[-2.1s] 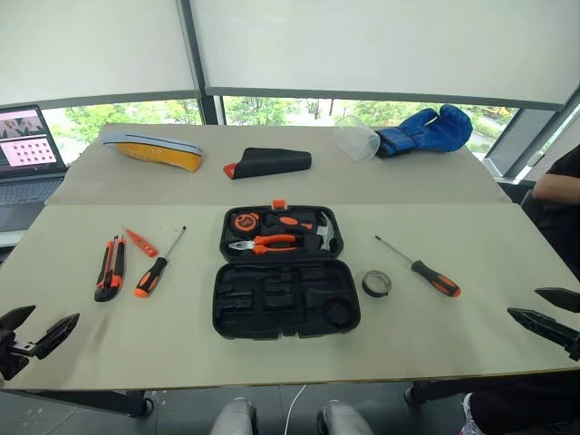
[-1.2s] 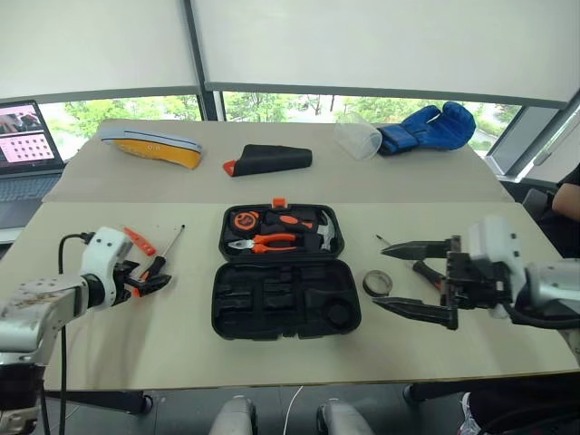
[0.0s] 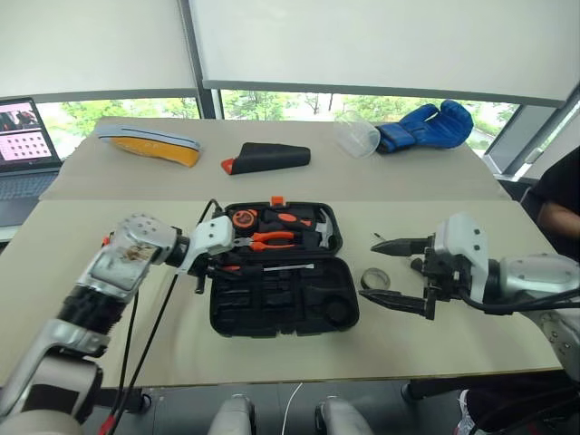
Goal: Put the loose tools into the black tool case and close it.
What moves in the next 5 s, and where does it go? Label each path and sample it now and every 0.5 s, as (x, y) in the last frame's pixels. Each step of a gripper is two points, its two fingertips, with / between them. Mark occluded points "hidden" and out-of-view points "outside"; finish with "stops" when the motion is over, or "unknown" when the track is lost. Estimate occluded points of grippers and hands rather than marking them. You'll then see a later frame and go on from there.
black and orange screwdriver: (422, 268) (422, 268) (422, 268) (422, 268) (421, 267) (419, 264) (419, 264) (397, 244) (337, 236) (298, 270) (298, 272)
left gripper: (260, 266)/(263, 271) (266, 262)/(268, 269) (271, 266)/(272, 272) (273, 264)/(272, 271) (286, 247)/(288, 267) (299, 225)/(306, 264) (305, 233)/(304, 274) (278, 241)/(277, 280) (244, 249)/(245, 288) (237, 252)/(236, 293) (239, 248)/(241, 289)
right gripper: (371, 249)/(359, 292) (370, 247)/(356, 289) (370, 248)/(356, 288) (371, 249)/(356, 289) (405, 251)/(385, 282) (462, 255)/(434, 273) (452, 268)/(428, 285) (417, 251)/(406, 263) (354, 240)/(349, 251) (308, 266)/(303, 277) (307, 264)/(303, 281)

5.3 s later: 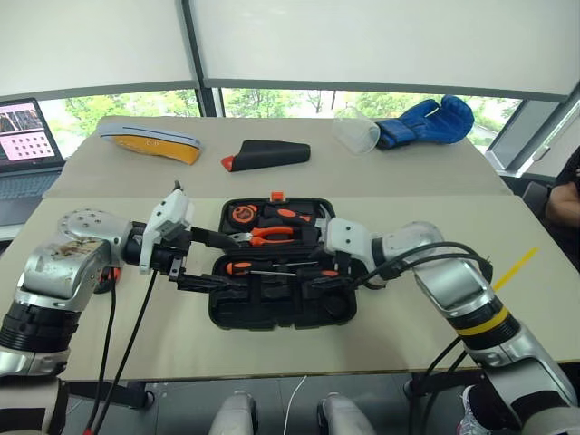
orange voltage tester: hidden hidden hidden (133, 237) (137, 235) (140, 233) (140, 233) (140, 233) (140, 233) (140, 233) (225, 235)
left gripper: (240, 246)/(245, 286) (241, 247)/(245, 287) (240, 247)/(245, 287) (175, 267)/(195, 293) (147, 251)/(173, 254) (141, 224)/(170, 221) (138, 213)/(170, 212) (138, 205)/(171, 202) (138, 214)/(169, 212) (139, 224)/(168, 222) (220, 230)/(226, 239)
right gripper: (306, 263)/(303, 283) (297, 266)/(296, 276) (294, 270)/(293, 275) (306, 233)/(301, 260) (314, 218)/(304, 257) (324, 221)/(309, 261) (333, 223)/(315, 262) (338, 225)/(318, 263) (340, 225)/(320, 264) (343, 226)/(322, 265) (348, 239)/(331, 281)

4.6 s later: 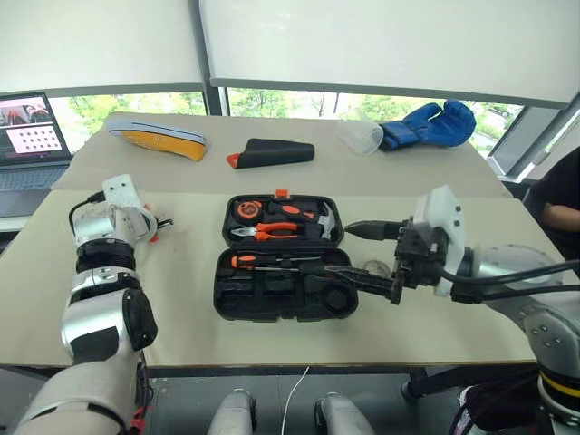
orange voltage tester: (150, 222) (244, 238) (256, 280) (254, 282) (253, 281) (253, 281) (253, 281) (253, 281) (251, 281) stops
left gripper: (148, 218)/(169, 221) (238, 233)/(240, 243) (251, 275)/(251, 285) (250, 276)/(250, 288) (248, 258)/(246, 292) (260, 256)/(257, 270) (260, 272)/(258, 276) (259, 272)/(257, 276) (262, 275)/(258, 281) (261, 274)/(258, 279) (182, 258)/(200, 270)
right gripper: (343, 228)/(324, 268) (349, 242)/(333, 284) (350, 245)/(332, 286) (351, 243)/(330, 285) (347, 248)/(327, 289) (347, 253)/(327, 294) (340, 256)/(322, 297) (340, 258)/(321, 299) (341, 257)/(323, 296) (341, 252)/(323, 292) (324, 243)/(312, 285)

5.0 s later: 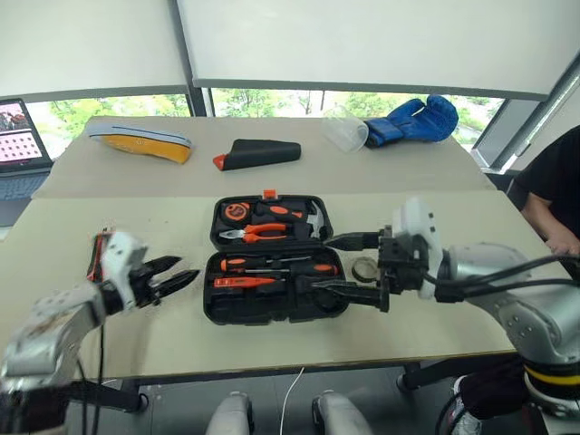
orange and black utility knife: (101, 258) (116, 251) (110, 255) (119, 254) (260, 239) (276, 301) stops
left gripper: (182, 258)/(200, 270) (105, 274)/(141, 280) (101, 251)/(137, 253) (112, 256)/(133, 257) (245, 239)/(246, 257) (259, 294)/(259, 314) (265, 276)/(260, 316) (264, 296)/(265, 304) (270, 281)/(270, 293) (280, 232)/(282, 259) (290, 240)/(290, 275)
right gripper: (324, 243)/(312, 285) (304, 239)/(299, 282) (306, 244)/(300, 285) (314, 244)/(305, 287) (340, 252)/(327, 295) (360, 256)/(338, 296) (361, 256)/(339, 295) (358, 256)/(337, 295) (369, 261)/(347, 299) (391, 268)/(369, 303) (386, 264)/(369, 291)

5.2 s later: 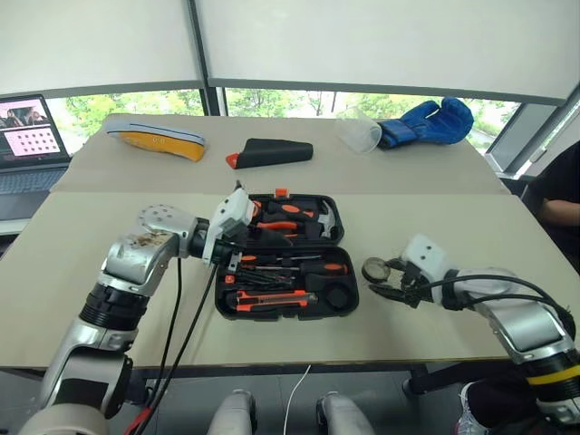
black and orange screwdriver: (274, 260) (274, 260) (274, 260) (274, 260) (274, 260) (277, 260) (285, 267) (288, 277) (285, 277) (289, 278) (291, 278)
black and orange screwdriver: (302, 269) (302, 269) (302, 269) (302, 269) (302, 269) (305, 269) (314, 278) (318, 289) (315, 289) (319, 292) (321, 292)
orange voltage tester: (257, 279) (257, 279) (257, 279) (257, 279) (257, 279) (260, 279) (266, 286) (268, 296) (266, 296) (269, 297) (271, 297)
orange and black utility knife: (275, 301) (275, 301) (275, 301) (275, 301) (275, 301) (278, 301) (283, 310) (284, 322) (281, 322) (285, 324) (287, 324)
roll of black tape: (376, 272) (365, 279) (352, 288) (339, 295) (339, 295) (341, 296) (349, 307) (353, 323) (350, 322) (354, 327) (356, 327)
black tool case: (285, 259) (285, 259) (285, 259) (285, 259) (285, 259) (288, 259) (296, 266) (299, 276) (296, 277) (301, 277) (303, 277)
left gripper: (294, 244)/(294, 281) (293, 250)/(291, 290) (293, 259)/(286, 302) (292, 265)/(277, 308) (236, 252)/(230, 271) (212, 253)/(210, 258) (227, 269)/(226, 276) (226, 266)/(228, 273) (225, 239)/(232, 247) (260, 221)/(259, 226) (251, 224)/(250, 229)
right gripper: (384, 263)/(369, 286) (364, 273)/(356, 290) (347, 283)/(343, 299) (330, 291)/(327, 313) (367, 271)/(364, 282) (377, 260)/(375, 265) (365, 273)/(364, 279) (385, 276)/(379, 285) (396, 247)/(382, 261) (351, 235)/(351, 240) (360, 232)/(360, 236)

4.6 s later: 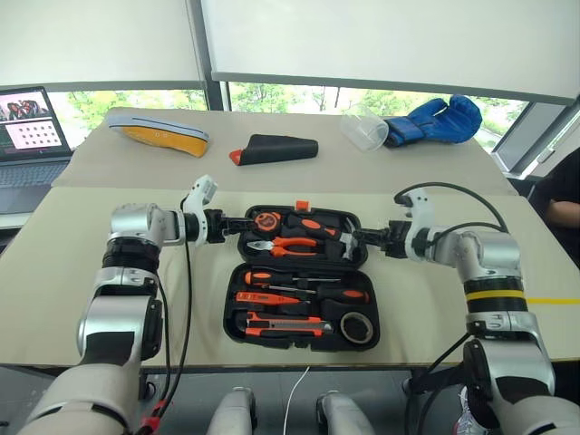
black and orange screwdriver: (289, 278) (292, 278) (300, 254) (303, 237) hidden hidden hidden hidden hidden hidden hidden
black and orange screwdriver: (319, 292) (322, 292) (330, 265) (333, 245) hidden hidden hidden hidden hidden hidden hidden
orange voltage tester: (269, 297) (271, 297) (283, 273) (287, 248) hidden hidden hidden hidden hidden hidden hidden
orange and black utility knife: (285, 324) (287, 324) (300, 295) (305, 264) hidden hidden hidden hidden hidden hidden hidden
roll of black tape: (354, 327) (357, 327) (366, 293) (367, 260) hidden hidden hidden hidden hidden hidden hidden
black tool case: (302, 277) (304, 277) (314, 243) (318, 233) (316, 249) (318, 258) (330, 264) (338, 267) (334, 266) (329, 265) (326, 265)
left gripper: (256, 222)/(256, 227) (249, 224)/(248, 229) (251, 203)/(250, 209) (250, 207)/(252, 217) (232, 216)/(240, 229) (245, 209)/(250, 219) (275, 224)/(273, 228) (283, 240)/(281, 244) (304, 249)/(302, 253) (325, 258)/(323, 263) (338, 264)/(335, 268)
right gripper: (353, 233)/(353, 237) (361, 232)/(361, 236) (376, 202)/(375, 208) (386, 213)/(379, 219) (393, 278)/(385, 290) (379, 320)/(375, 331) (373, 306)/(371, 310) (385, 304)/(384, 307) (373, 305)/(371, 309) (360, 306)/(359, 310) (353, 297)/(352, 301)

